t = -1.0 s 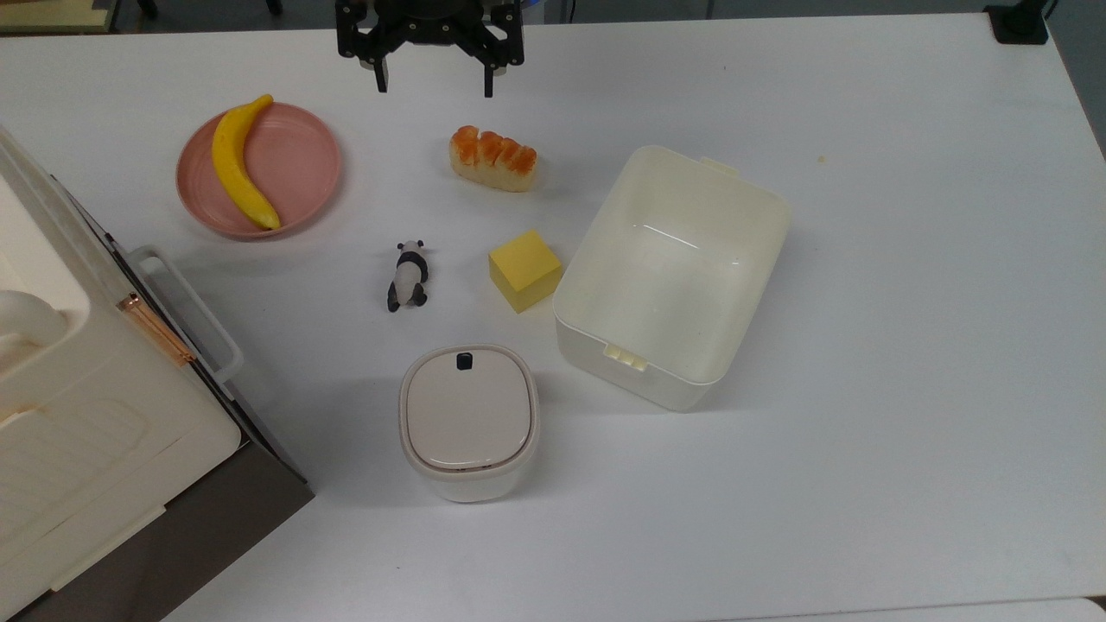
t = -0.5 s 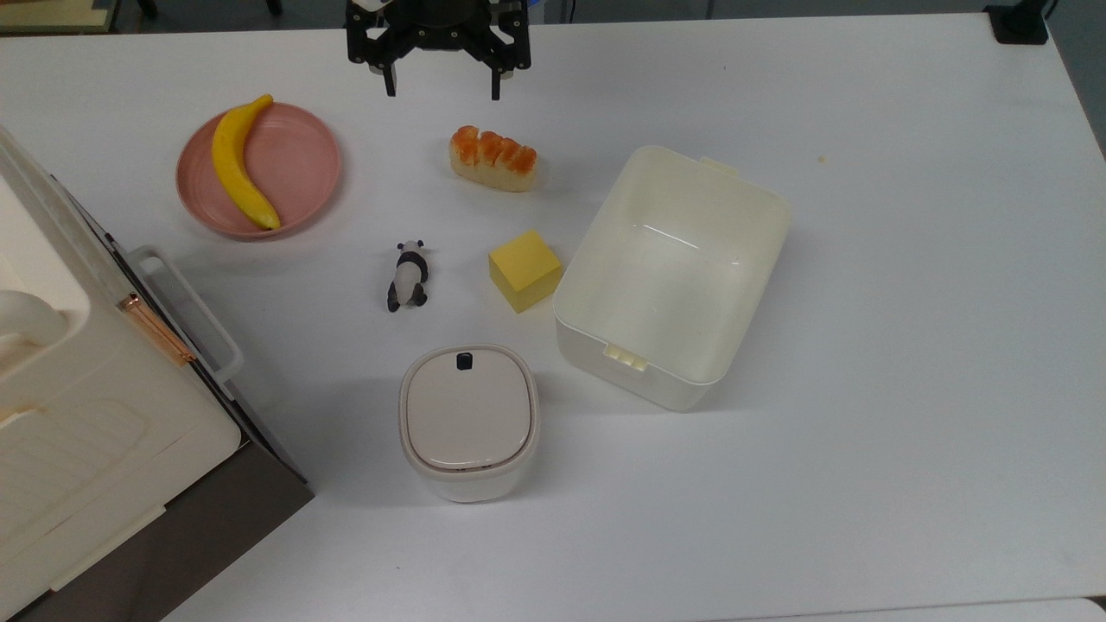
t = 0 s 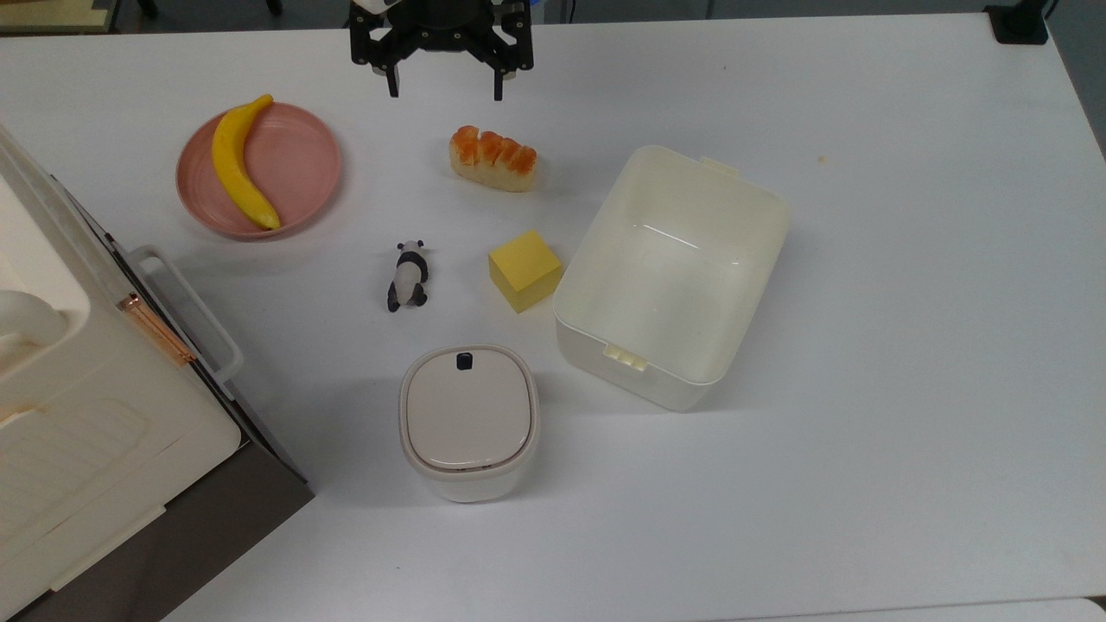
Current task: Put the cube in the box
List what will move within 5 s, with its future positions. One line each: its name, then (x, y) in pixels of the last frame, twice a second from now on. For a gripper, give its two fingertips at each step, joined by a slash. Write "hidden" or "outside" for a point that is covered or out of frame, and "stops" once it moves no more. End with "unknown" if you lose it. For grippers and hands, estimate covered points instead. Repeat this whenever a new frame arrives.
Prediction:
yellow cube: (525, 271) (525, 271) (525, 271) (525, 271) (525, 271) (525, 271) (525, 271) (512, 277) (508, 256) (574, 223) (654, 245)
gripper: (398, 91)/(492, 94) (414, 112)/(506, 109) (462, 167)/(537, 129) (462, 211)/(528, 166) (497, 257)/(555, 212) (484, 264)/(543, 221) (496, 277)/(553, 234) (497, 279)/(532, 251) (453, 235)/(492, 209) (542, 220)/(588, 195) (610, 214)/(681, 182)

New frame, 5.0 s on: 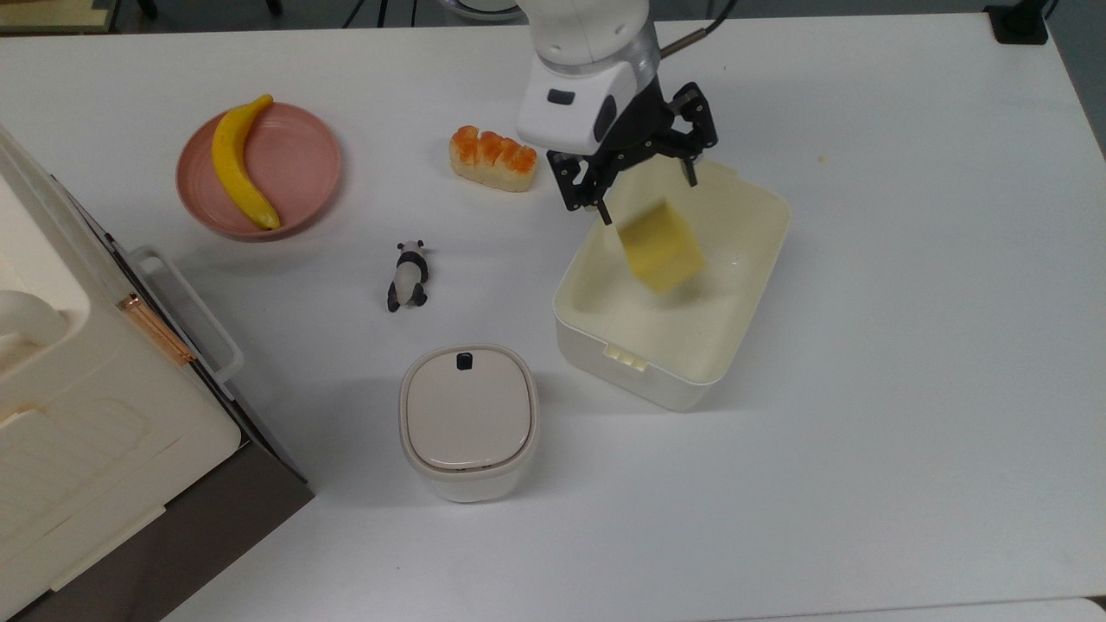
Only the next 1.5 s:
gripper: (611, 215)/(686, 181) (603, 224)/(684, 189) (493, 143)/(582, 129) (403, 95)/(498, 97)

